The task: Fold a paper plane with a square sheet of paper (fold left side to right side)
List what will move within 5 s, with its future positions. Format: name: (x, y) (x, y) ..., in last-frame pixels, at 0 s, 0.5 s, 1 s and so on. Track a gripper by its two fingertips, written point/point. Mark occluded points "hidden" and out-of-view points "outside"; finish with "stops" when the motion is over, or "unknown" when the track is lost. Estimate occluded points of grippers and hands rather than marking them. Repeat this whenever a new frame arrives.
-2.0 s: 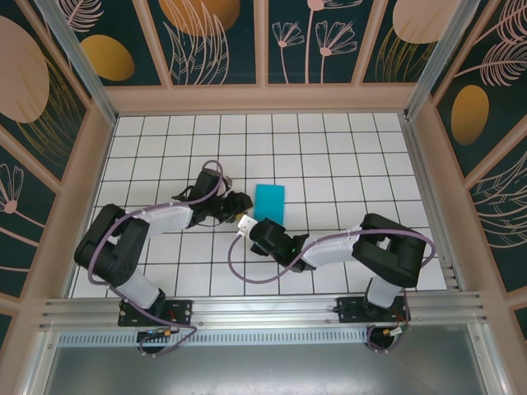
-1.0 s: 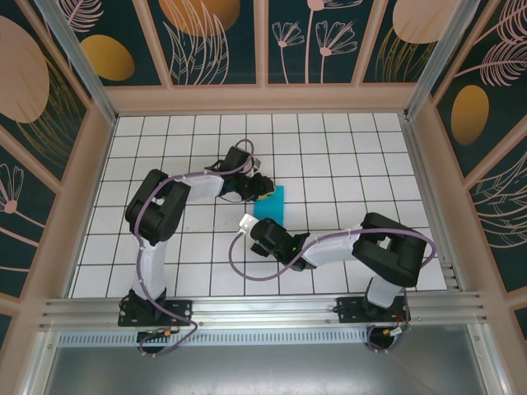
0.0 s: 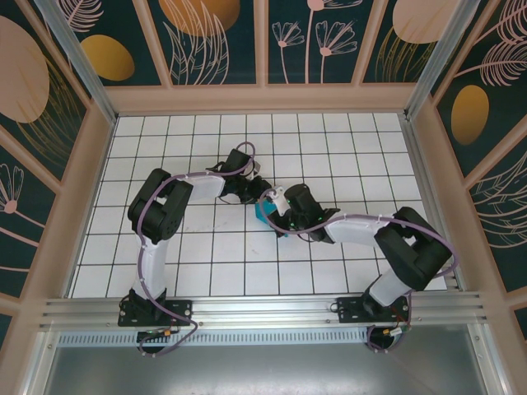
robot's right gripper: (268, 218)/(269, 218) (274, 219)/(274, 219) (266, 225)/(266, 225) (265, 225)/(265, 225) (263, 227)/(263, 227) (261, 227)/(262, 227) (264, 221)/(265, 221) (270, 218)/(270, 218) (273, 218)/(273, 218) stops

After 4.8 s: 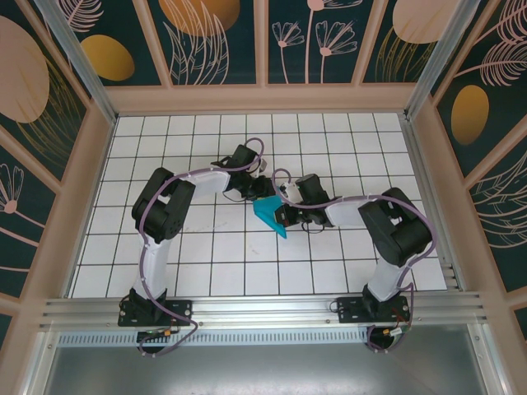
robot's left gripper: (267, 196)/(274, 195) (267, 196)/(274, 195) (267, 197)/(274, 195) (267, 196)/(274, 194) (254, 186)/(261, 184) (264, 211)/(270, 208) (262, 217)/(268, 215) stops
robot's right gripper: (276, 216)/(276, 216) (276, 216)/(276, 216) (276, 216)/(276, 216) (276, 216)/(276, 216) (276, 216)/(276, 216) (276, 216)/(276, 216) (276, 216)/(276, 216) (276, 216)/(277, 216) (280, 209)/(286, 207) (273, 229)/(277, 228) (273, 230)/(277, 229)

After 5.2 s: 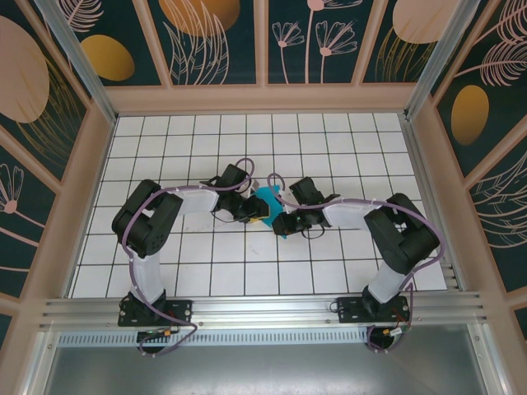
robot's left gripper: (261, 218)/(268, 216) (261, 218)/(268, 216) (262, 218)/(268, 215) (262, 218)/(268, 215) (262, 218)/(268, 215) (262, 218)/(268, 215) (260, 211)/(267, 209) (270, 222)/(275, 219) (277, 224)/(281, 221) (275, 225)/(280, 222) (270, 221)/(275, 217)
robot's right gripper: (274, 230)/(277, 229) (276, 231)/(278, 230) (280, 235)/(282, 234) (288, 237)/(290, 236) (276, 232)/(278, 232) (283, 234)/(284, 234) stops

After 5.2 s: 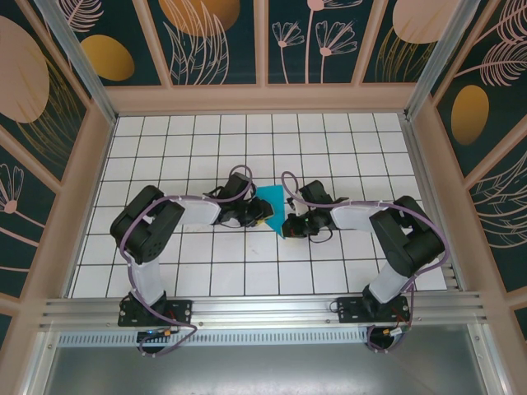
robot's left gripper: (266, 218)/(271, 214) (251, 205)/(256, 201) (238, 205)/(248, 199) (263, 216)/(271, 212) (279, 223)/(286, 218) (280, 224)/(287, 219) (264, 213)/(271, 208) (242, 200)/(252, 193) (249, 211)/(258, 204) (256, 213)/(264, 207) (259, 211)/(263, 208)

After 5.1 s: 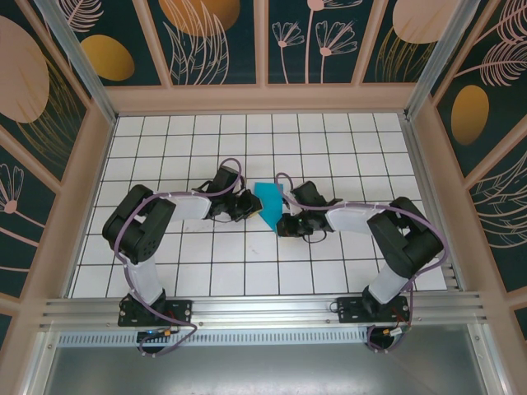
robot's left gripper: (259, 210)/(261, 209) (259, 211)/(260, 210) (260, 209)/(261, 208) (261, 208)/(262, 207) (260, 208)/(264, 206) (247, 198)/(258, 191) (235, 194)/(246, 185) (254, 212)/(263, 206) (261, 211)/(269, 206) stops
robot's right gripper: (278, 232)/(280, 232) (274, 223)/(282, 221) (267, 227)/(275, 223) (270, 227)/(279, 223) (274, 226)/(276, 224) (270, 224)/(271, 223) (274, 229)/(275, 229) (279, 229)/(281, 229) (277, 231)/(279, 230) stops

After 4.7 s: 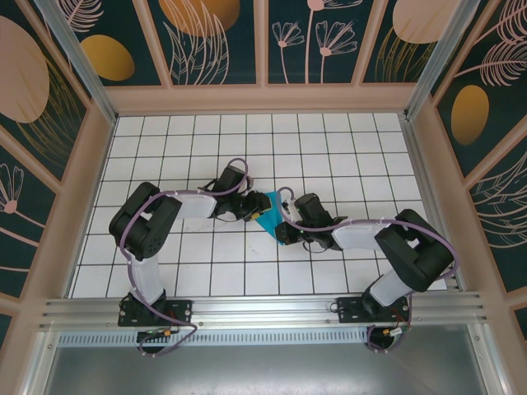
robot's right gripper: (276, 233)/(279, 232) (278, 218)/(287, 217) (279, 208)/(285, 210) (276, 208)/(280, 210) (275, 207)/(276, 208) (281, 210)/(281, 210) stops

